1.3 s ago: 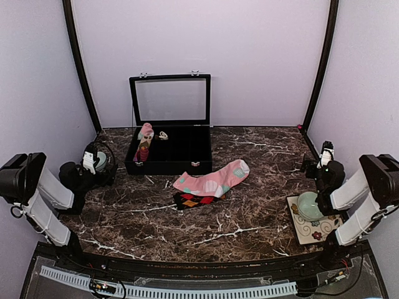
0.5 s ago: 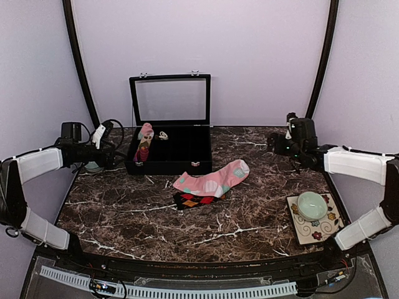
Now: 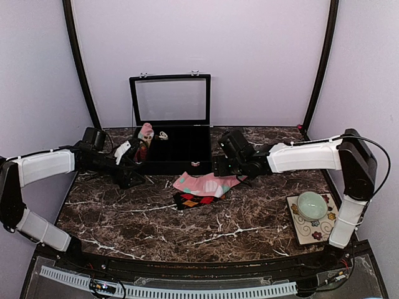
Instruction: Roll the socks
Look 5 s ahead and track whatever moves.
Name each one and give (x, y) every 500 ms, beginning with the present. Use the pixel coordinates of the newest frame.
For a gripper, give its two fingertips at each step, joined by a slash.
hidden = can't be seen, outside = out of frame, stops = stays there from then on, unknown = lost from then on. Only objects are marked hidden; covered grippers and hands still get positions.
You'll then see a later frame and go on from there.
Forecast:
pink patterned sock: (213, 181) (213, 184) (212, 186) (212, 188) (212, 188) (212, 188) (215, 190) (230, 207) (242, 228) (243, 234) (241, 217)
left gripper: (137, 186)/(145, 180) (150, 186)/(157, 180) (163, 186)/(170, 180) (176, 186)/(182, 180) (180, 186)/(186, 181) (183, 181)/(187, 177) (191, 183)/(194, 180) (212, 228)/(216, 225) (215, 261)/(220, 258) (198, 236)/(205, 234) (183, 218)/(188, 216)
right gripper: (214, 175)/(216, 166) (218, 180)/(220, 172) (222, 185)/(224, 179) (226, 190)/(228, 186) (226, 191)/(228, 186) (226, 191)/(228, 187) (230, 192)/(232, 188) (244, 188)/(247, 187) (254, 187)/(258, 189) (250, 189)/(255, 192) (246, 180)/(251, 183)

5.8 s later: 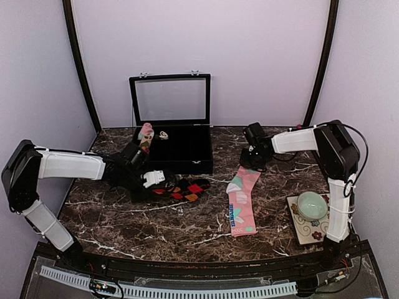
pink patterned sock: (242, 198) (241, 197) (241, 197) (236, 196) (228, 195) (223, 194) stops
left gripper: (147, 202)/(151, 199) (147, 190)/(156, 185) (194, 208)/(202, 206) (193, 220)/(201, 217) (189, 232)/(196, 227) (189, 239)/(195, 233) (196, 237)/(201, 231) (199, 235)/(203, 229) (202, 232)/(206, 228) (200, 232)/(204, 228) (198, 233)/(201, 229)
right gripper: (241, 165)/(246, 168) (242, 154)/(248, 158) (250, 212)/(255, 218) (240, 217)/(246, 224) (229, 221)/(235, 229) (222, 224)/(230, 233) (226, 227)/(237, 237) (224, 236)/(238, 246) (223, 244)/(238, 253) (217, 251)/(228, 257) (211, 253)/(220, 258)

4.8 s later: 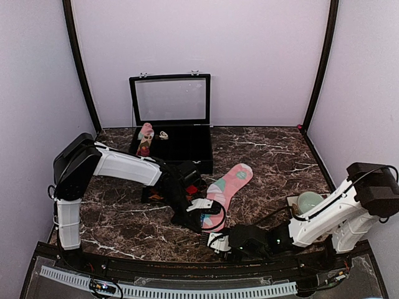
left gripper: (199, 233)/(202, 229) (196, 233)/(200, 229) (196, 235)/(200, 228) (190, 238)/(197, 227) (189, 240)/(197, 227) (193, 240)/(201, 231) (196, 239)/(206, 233) (200, 238)/(209, 232) (200, 232)/(204, 228) (197, 236)/(201, 232) (196, 238)/(200, 233)
right gripper: (212, 254)/(221, 259) (211, 252)/(220, 258) (212, 249)/(223, 256) (214, 240)/(221, 246) (215, 233)/(220, 237) (216, 231)/(220, 234) (217, 229)/(221, 233) (219, 229)/(223, 234) (226, 225)/(234, 232) (217, 247)/(232, 252) (209, 244)/(220, 249)

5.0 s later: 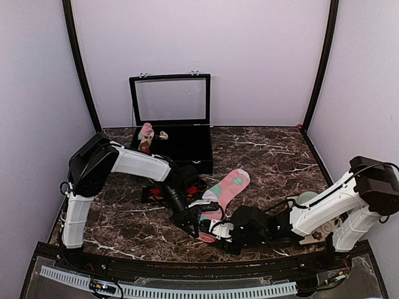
left gripper: (196, 238)/(199, 234) (196, 237)/(199, 233) (185, 240)/(191, 227) (190, 240)/(196, 228) (195, 240)/(201, 229) (197, 238)/(202, 229) (198, 237)/(203, 229) (199, 233)/(203, 228) (199, 231)/(203, 227) (198, 234)/(201, 231) (198, 236)/(202, 233)
right gripper: (208, 244)/(219, 249) (208, 239)/(218, 245) (210, 238)/(216, 242) (212, 235)/(217, 239) (213, 231)/(218, 235) (212, 231)/(217, 235) (211, 231)/(216, 235) (213, 232)/(219, 236) (219, 231)/(227, 237) (232, 226)/(243, 236) (229, 235)/(242, 245)

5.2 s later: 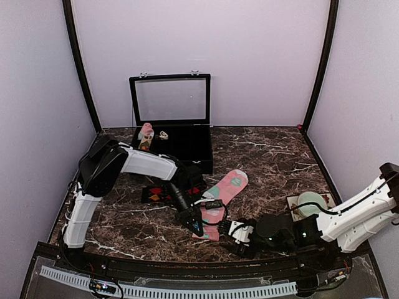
left gripper: (199, 236)/(203, 233) (199, 236)/(203, 233) (199, 236)/(203, 233) (196, 235)/(202, 231) (184, 228)/(190, 220) (183, 232)/(191, 222) (190, 235)/(197, 225) (195, 231)/(200, 224) (197, 229)/(201, 224) (199, 227)/(203, 224) (200, 227)/(204, 223)
right gripper: (220, 245)/(235, 253) (208, 247)/(219, 254) (206, 244)/(217, 251) (207, 239)/(216, 245) (208, 235)/(214, 239) (213, 230)/(217, 235) (215, 229)/(220, 233) (217, 228)/(223, 232) (221, 227)/(229, 232) (226, 226)/(234, 232) (230, 226)/(240, 235)

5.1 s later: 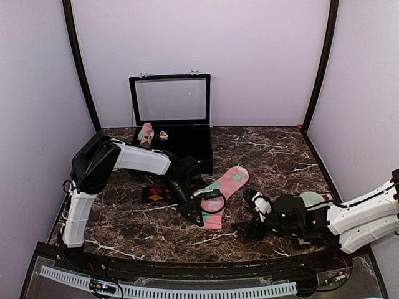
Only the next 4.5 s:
left gripper: (201, 227)/(204, 223) (201, 227)/(204, 223) (200, 227)/(203, 223) (192, 231)/(197, 225) (186, 235)/(194, 224) (184, 237)/(193, 222) (191, 232)/(199, 223) (194, 229)/(202, 224) (196, 228)/(203, 224) (198, 228)/(202, 224)
right gripper: (231, 226)/(241, 236) (213, 240)/(228, 247) (208, 235)/(218, 241) (206, 228)/(213, 234) (205, 224)/(210, 229) (204, 221)/(208, 225) (205, 221)/(210, 224) (207, 220)/(212, 224) (214, 219)/(220, 224) (221, 217)/(231, 223)

